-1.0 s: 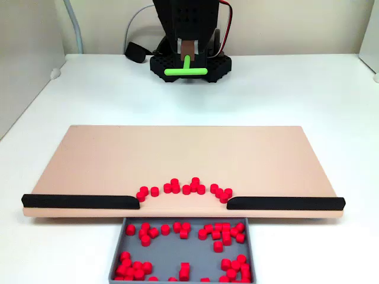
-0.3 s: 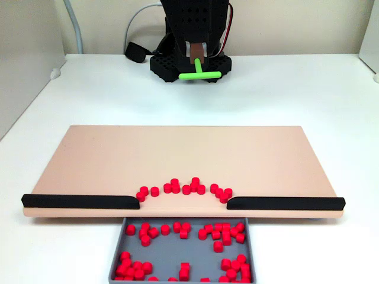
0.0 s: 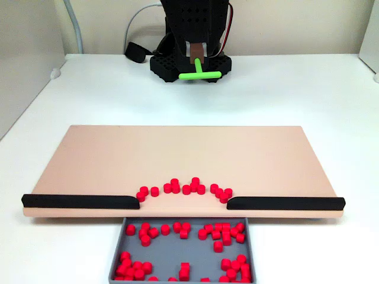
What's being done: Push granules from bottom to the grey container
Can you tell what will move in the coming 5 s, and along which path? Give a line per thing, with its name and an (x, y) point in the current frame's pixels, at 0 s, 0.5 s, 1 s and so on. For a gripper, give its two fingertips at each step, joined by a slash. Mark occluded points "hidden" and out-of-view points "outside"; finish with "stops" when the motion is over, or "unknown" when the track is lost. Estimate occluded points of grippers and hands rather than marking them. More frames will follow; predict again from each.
green T-shaped pusher with brown handle: (198, 63) (198, 63) (198, 63) (198, 63) (199, 66) (187, 97) (180, 118) (181, 128) (182, 137) (183, 148) (185, 158)
black gripper: (188, 54)/(205, 54) (188, 54)/(205, 54) (188, 54)/(205, 54) (188, 54)/(205, 54) (188, 56)/(206, 56) (176, 86)/(197, 86) (170, 106)/(192, 106) (172, 115)/(193, 115) (173, 124)/(195, 124) (173, 133)/(196, 133) (174, 143)/(197, 143)

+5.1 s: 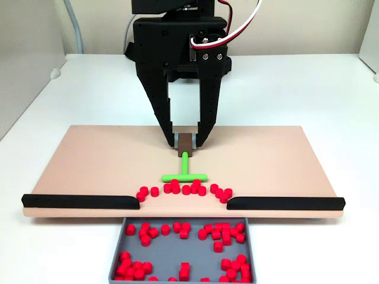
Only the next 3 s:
green T-shaped pusher with brown handle: (185, 160) (183, 184) (183, 192) (185, 175) (188, 102) (187, 86) (185, 85)
red granule: (168, 188) (160, 235) (156, 263) stops
red granule: (175, 183) (174, 217) (174, 238) stops
red granule: (176, 189) (172, 234) (171, 260) (173, 257) stops
red granule: (187, 190) (184, 223) (183, 243) stops
red granule: (197, 183) (194, 224) (189, 250) (183, 254) stops
red granule: (194, 189) (199, 235) (201, 262) stops
red granule: (202, 191) (203, 219) (204, 235) stops
black gripper: (174, 145)/(197, 145) (171, 167)/(197, 167) (170, 174)/(198, 174) (172, 159)/(200, 159) (176, 91)/(201, 91) (176, 78)/(198, 78) (175, 77)/(197, 77)

